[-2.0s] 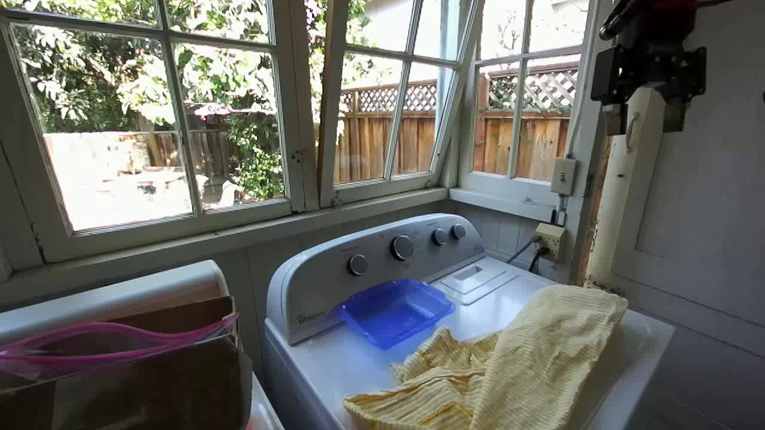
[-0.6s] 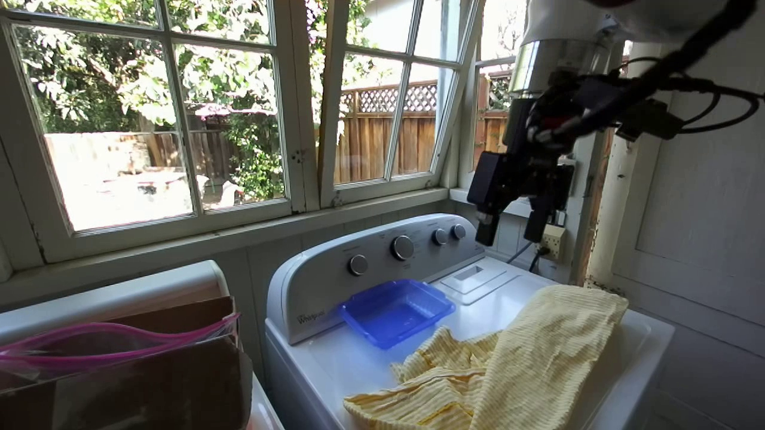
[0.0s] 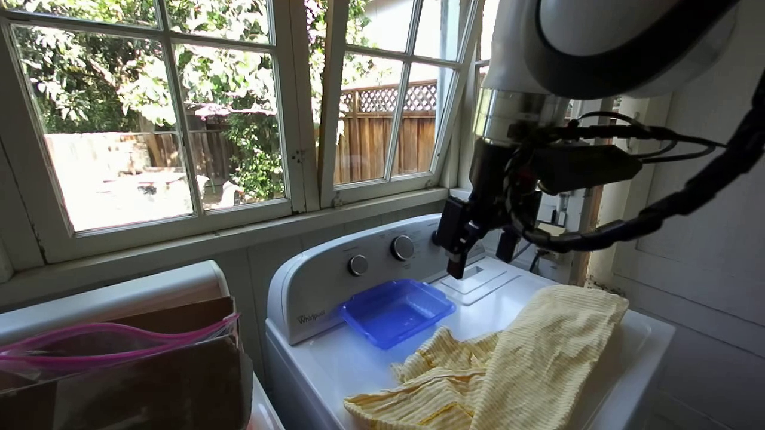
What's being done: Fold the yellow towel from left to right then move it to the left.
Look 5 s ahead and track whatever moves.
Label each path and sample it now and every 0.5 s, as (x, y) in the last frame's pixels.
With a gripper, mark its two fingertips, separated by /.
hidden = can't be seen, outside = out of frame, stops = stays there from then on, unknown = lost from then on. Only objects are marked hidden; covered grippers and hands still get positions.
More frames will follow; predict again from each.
yellow striped towel: (507, 373) (507, 373) (507, 373) (507, 373) (507, 373) (507, 373) (507, 373) (507, 373) (506, 373) (497, 373) (488, 373)
gripper: (500, 260)/(456, 276) (488, 298)/(447, 328) (452, 364)/(411, 423) (444, 366)/(403, 425) (445, 357)/(405, 414) (447, 368)/(408, 425) (427, 403)/outside (424, 405)/outside (431, 402)/outside (418, 424)/outside (375, 424)/(372, 427)

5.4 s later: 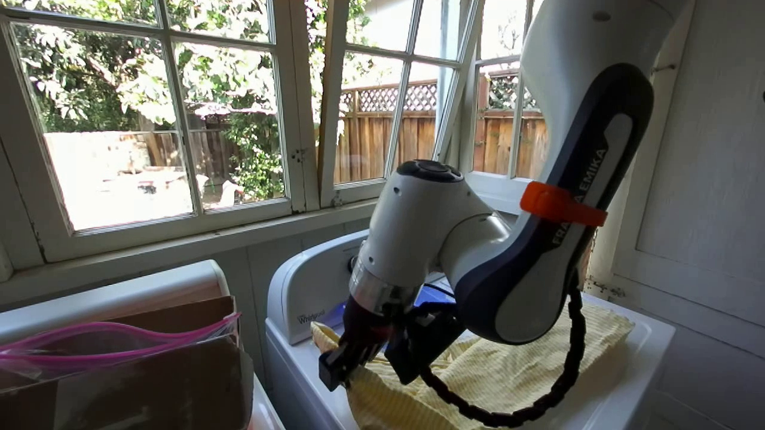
yellow striped towel: (480, 373) (483, 367) (484, 364) (492, 358) (516, 338) (540, 322) (564, 318) (586, 314) (592, 317) (601, 315) (604, 318)
gripper: (344, 383)/(341, 385) (366, 337)/(363, 339) (392, 319)/(389, 320) (418, 296)/(415, 297) (484, 256)/(482, 257) (536, 251)/(534, 253) (548, 249)/(545, 251) (610, 255)/(607, 257) (616, 263)/(613, 264) (640, 268)/(637, 270) (657, 277)/(633, 290)

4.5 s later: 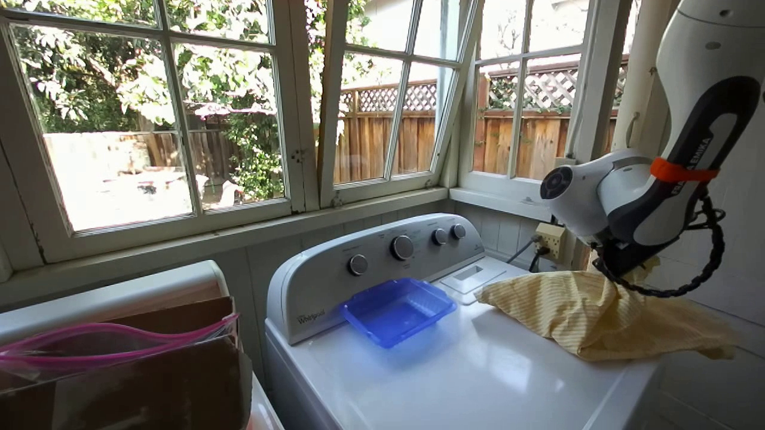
gripper: (639, 266)/(636, 268) (658, 279)/(636, 292) (623, 253)/(582, 268) (577, 273)/(538, 289) (551, 281)/(516, 299) (536, 285)/(507, 308) (537, 286)/(513, 312) (534, 302)/(523, 316) (533, 320)/(533, 320) (530, 329)/(530, 329) (529, 339)/(528, 340)

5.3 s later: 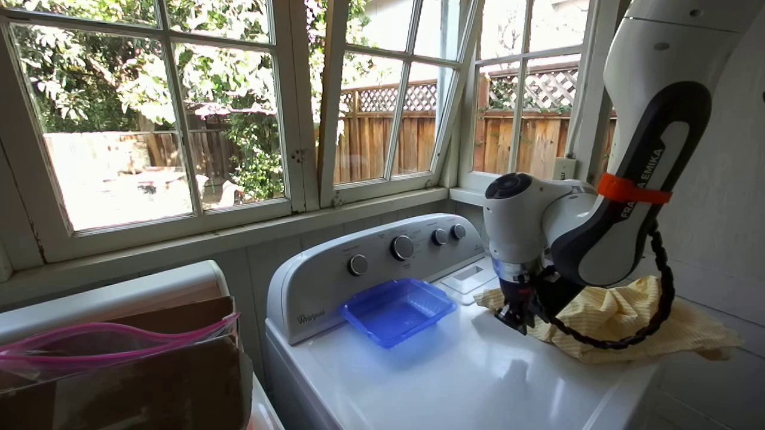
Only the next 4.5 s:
yellow striped towel: (605, 319) (605, 319) (605, 319) (607, 319) (609, 320) (605, 324) (588, 342) (561, 364) (530, 373) (498, 383)
gripper: (527, 323)/(521, 330) (519, 280)/(495, 296) (515, 269)/(488, 291) (525, 290)/(501, 314) (523, 306)/(513, 316) (521, 320)/(519, 323) (505, 340)/(503, 343) (476, 385)/(474, 389) (409, 387)/(406, 391) (432, 335)/(419, 347)

